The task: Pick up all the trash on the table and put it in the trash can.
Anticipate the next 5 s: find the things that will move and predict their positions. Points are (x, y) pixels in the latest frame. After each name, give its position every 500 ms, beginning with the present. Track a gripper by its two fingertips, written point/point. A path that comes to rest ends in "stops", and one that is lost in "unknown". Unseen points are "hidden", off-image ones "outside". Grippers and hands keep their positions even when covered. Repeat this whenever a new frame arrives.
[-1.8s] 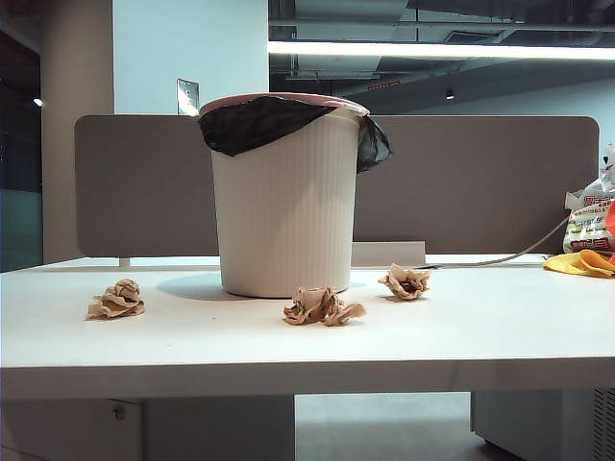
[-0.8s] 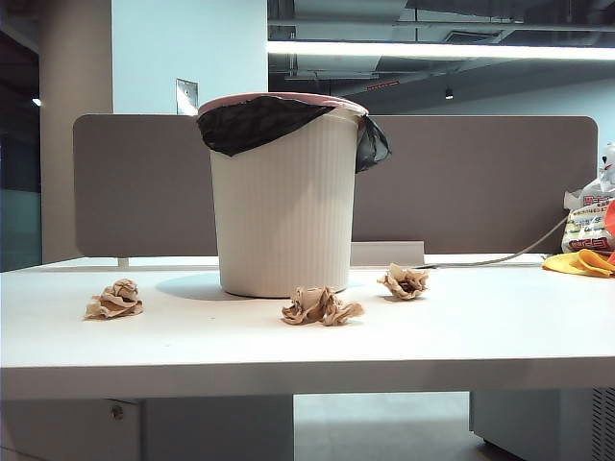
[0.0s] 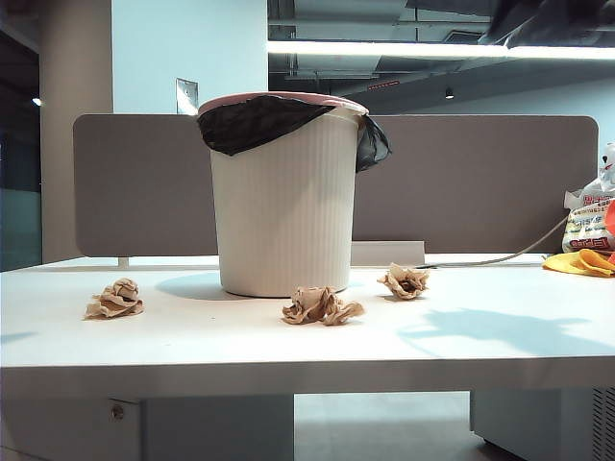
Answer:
crumpled brown paper ball: (405, 282) (405, 282) (405, 282) (406, 283) (410, 275) (418, 82) (373, 24) (308, 65) (284, 97) hidden hidden
robot's left gripper: outside (201, 13)/(201, 13) (210, 39)/(210, 39) (201, 62)/(201, 62) (196, 72)/(196, 72) outside outside outside outside outside outside
robot's right gripper: (480, 40)/(504, 46) (391, 156)/(445, 163) (376, 252)/(429, 256) (375, 284)/(426, 282) (405, 276)/(409, 276) (427, 63)/(429, 63) outside (309, 65)/(311, 65) (287, 55)/(334, 67) outside outside

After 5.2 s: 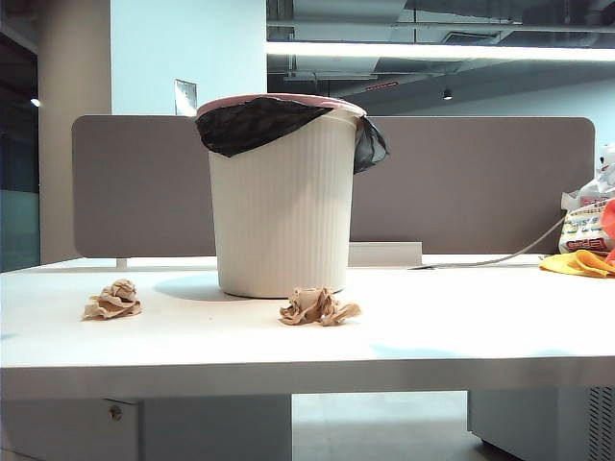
crumpled brown paper ball: (323, 307) (323, 307) (323, 307) (331, 286) (344, 211) (319, 44) (297, 23) hidden hidden hidden hidden
robot's left gripper: outside outside (193, 63)/(193, 63) (191, 65)/(191, 65) (197, 54)/(197, 54) outside outside outside outside outside outside
robot's right gripper: outside (380, 99)/(382, 100) (306, 260)/(351, 259) (293, 311)/(347, 302) (319, 208)/(322, 208) outside (286, 38)/(290, 38) (260, 50)/(313, 60) outside outside (126, 178)/(134, 180)

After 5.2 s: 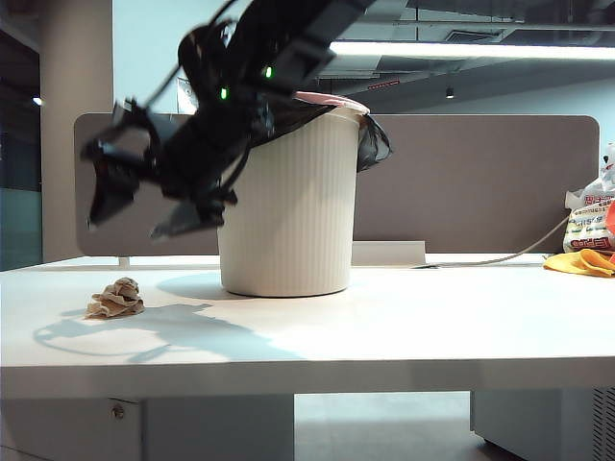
crumpled brown paper ball: (116, 301) (110, 295) (109, 234) hidden (308, 35) (311, 73) (313, 96) stops
robot's left gripper: outside outside outside outside outside outside outside outside outside (12, 65)/(12, 65) (13, 192)/(13, 192)
robot's right gripper: (89, 222)/(153, 236) (86, 285)/(151, 293) (122, 274)/(126, 275) outside outside (293, 43)/(336, 54) (323, 4)/(325, 5) outside outside outside (585, 232)/(588, 233)

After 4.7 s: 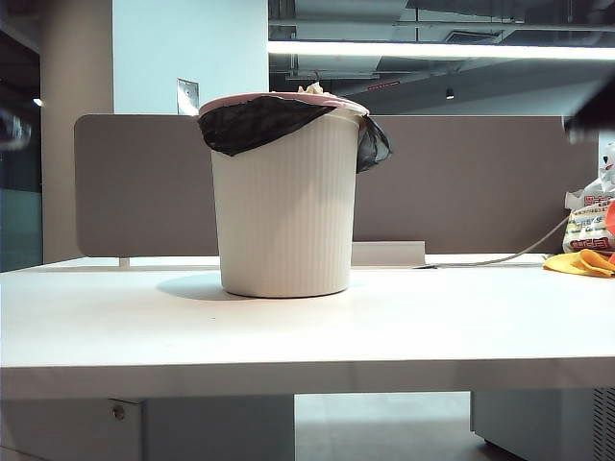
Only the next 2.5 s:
robot's left gripper: (16, 136)/(16, 136) (10, 227)/(10, 227) (10, 230)/(10, 230) outside outside outside
robot's right gripper: (569, 115)/(571, 116) (588, 243)/(591, 244) (586, 240)/(590, 241) outside outside outside

